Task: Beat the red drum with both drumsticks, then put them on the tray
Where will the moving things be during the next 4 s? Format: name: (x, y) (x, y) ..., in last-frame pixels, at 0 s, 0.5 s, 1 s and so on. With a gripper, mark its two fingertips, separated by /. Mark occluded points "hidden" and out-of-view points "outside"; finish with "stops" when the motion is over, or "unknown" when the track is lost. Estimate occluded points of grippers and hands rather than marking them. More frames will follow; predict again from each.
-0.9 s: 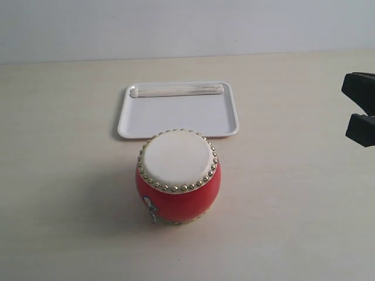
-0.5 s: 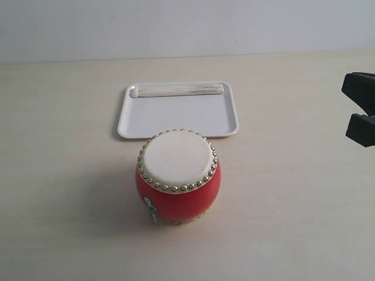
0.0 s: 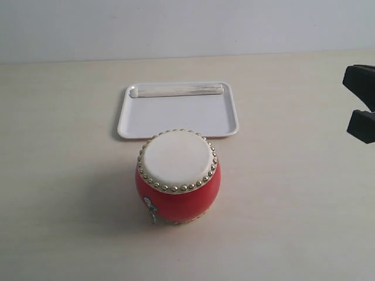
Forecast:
robot's right gripper: (348, 73)/(349, 73) outside outside outside outside outside stops

